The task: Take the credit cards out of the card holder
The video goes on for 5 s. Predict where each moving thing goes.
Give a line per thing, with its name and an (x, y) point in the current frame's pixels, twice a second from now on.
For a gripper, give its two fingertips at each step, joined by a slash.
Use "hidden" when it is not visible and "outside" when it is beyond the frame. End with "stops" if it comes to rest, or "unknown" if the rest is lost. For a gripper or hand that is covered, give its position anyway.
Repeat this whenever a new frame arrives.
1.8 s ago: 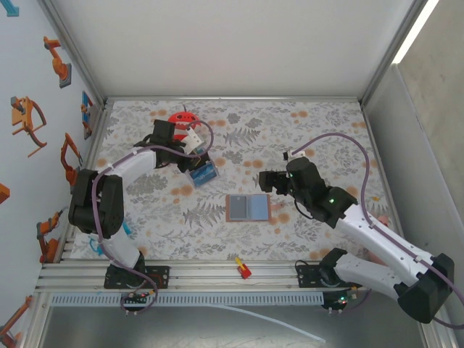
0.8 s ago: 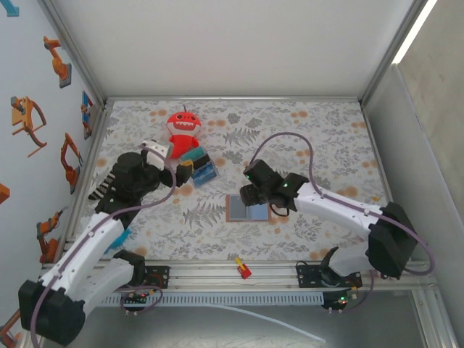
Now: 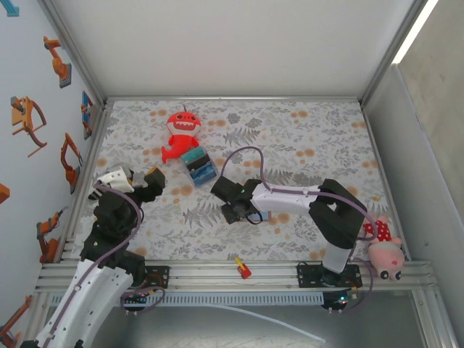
robot's left gripper: (130, 173)/(154, 167) (132, 173)/(156, 165) (133, 168)/(157, 162) (136, 164)/(159, 160) (134, 160)/(158, 156) (137, 158)/(161, 155) (147, 159)/(171, 156) (164, 164)/(189, 164) (187, 174)/(213, 180) (203, 187)/(226, 193) (207, 195)/(230, 203)
robot's right gripper: (231, 215)/(242, 209) (231, 217)/(243, 211) (232, 215)/(240, 212) (228, 216)/(233, 214) (234, 215)/(240, 212) (239, 210)/(246, 207) (256, 207)/(263, 206) (267, 212)/(271, 212) (274, 203)/(277, 203) (257, 199)/(260, 199) (251, 203)/(253, 204)

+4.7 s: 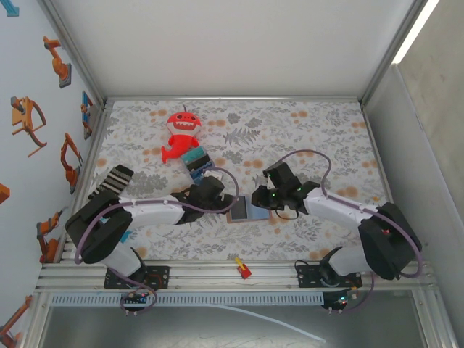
black credit card: (239, 208) (239, 208) (240, 208) (240, 208) (239, 207) (240, 207) (243, 207) (244, 206) (245, 206) stops
robot's left gripper: (205, 190)/(228, 197) (208, 195)/(231, 203) (206, 195)/(229, 204) (207, 195)/(229, 203) (206, 194)/(229, 203) (206, 194)/(228, 203) (205, 194)/(228, 202) (207, 189)/(229, 199) (216, 190)/(237, 202) stops
robot's right gripper: (253, 201)/(256, 201) (249, 204)/(251, 205) (247, 207)/(250, 208) (246, 207)/(248, 208) (246, 208)/(247, 208) (248, 208)/(248, 208) (251, 208)/(251, 208) (253, 207)/(253, 207) (253, 207)/(253, 207) (253, 205)/(254, 206) (248, 204)/(250, 205)

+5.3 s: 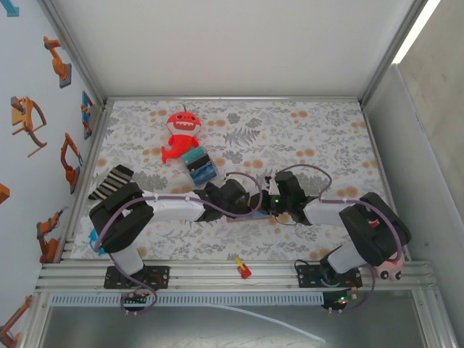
black credit card: (250, 203) (255, 200) (252, 200) (243, 201) (236, 204) (230, 200) (223, 183) (224, 174) (223, 178) (228, 185) (229, 196)
robot's left gripper: (216, 189)/(238, 202) (215, 189)/(236, 202) (210, 173)/(234, 186) (214, 179)/(230, 192) (229, 198)/(232, 203) (228, 199)/(228, 199) (216, 183)/(216, 183) (217, 175)/(217, 175) (211, 174)/(220, 182) (209, 167)/(221, 182) (226, 181)/(231, 193)
robot's right gripper: (249, 204)/(249, 204) (258, 201)/(258, 201) (258, 197)/(258, 197) (246, 199)/(246, 199) (241, 204)/(241, 204) (243, 199)/(248, 193) (238, 187)/(243, 184) (230, 179)/(232, 177) (232, 180)/(232, 180) (238, 189)/(238, 189) (239, 199)/(239, 199)

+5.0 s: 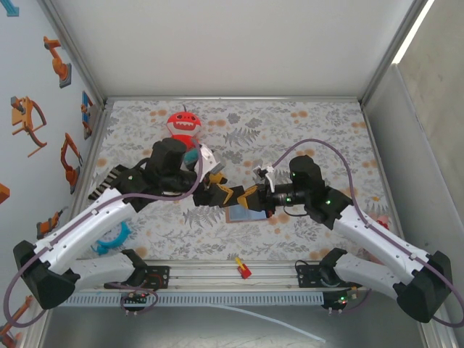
black credit card: (229, 196) (229, 196) (212, 171) (204, 162) (200, 159) (199, 160) stops
robot's left gripper: (226, 181)/(231, 193) (230, 192)/(230, 193) (212, 169)/(212, 170) (203, 152)/(203, 153) (202, 151)/(203, 151) (201, 154)/(201, 155) (200, 159)/(201, 161) (199, 156)/(202, 160) (181, 142)/(202, 160) (149, 166)/(176, 169) (143, 173)/(170, 174)
robot's right gripper: (239, 199)/(239, 199) (238, 199)/(239, 196) (244, 199)/(252, 189) (251, 190)/(263, 182) (258, 182)/(272, 176) (258, 182)/(272, 176) (259, 182)/(273, 176) (259, 182)/(273, 177) (254, 194)/(267, 190) (235, 207)/(247, 202) (228, 214)/(240, 208)

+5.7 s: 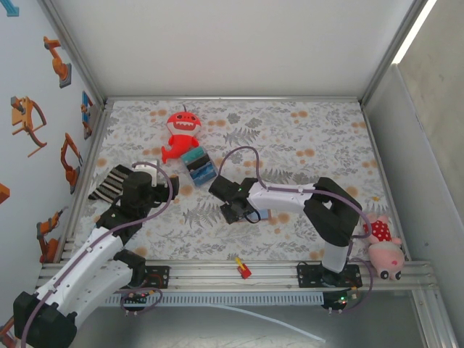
robot's left gripper: (144, 175)/(171, 176) (144, 174)/(171, 175) (150, 169)/(177, 171) (164, 167)/(191, 172) (175, 164)/(202, 172) (188, 171)/(213, 180) (198, 182)/(222, 192) (203, 189)/(226, 199) (202, 194)/(225, 203) (200, 196)/(223, 205) (201, 197)/(223, 207)
robot's right gripper: (231, 215)/(241, 210) (234, 215)/(239, 211) (236, 213)/(238, 211) (240, 209)/(244, 208) (250, 207)/(255, 206) (260, 210)/(266, 209) (265, 203)/(269, 204) (258, 203)/(261, 203) (247, 204)/(249, 204) (242, 203)/(244, 203) (240, 206)/(242, 206)

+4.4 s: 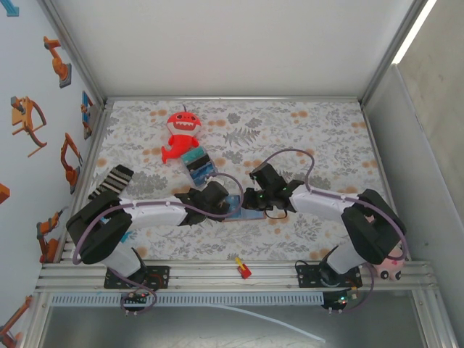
robot's left gripper: (200, 195)/(223, 205) (201, 197)/(223, 207) (201, 197)/(223, 207) (199, 197)/(222, 207) (199, 196)/(221, 207) (199, 196)/(221, 207) (199, 196)/(221, 207) (199, 196)/(221, 207) (201, 193)/(222, 205) (211, 187)/(232, 201) (211, 189)/(232, 203)

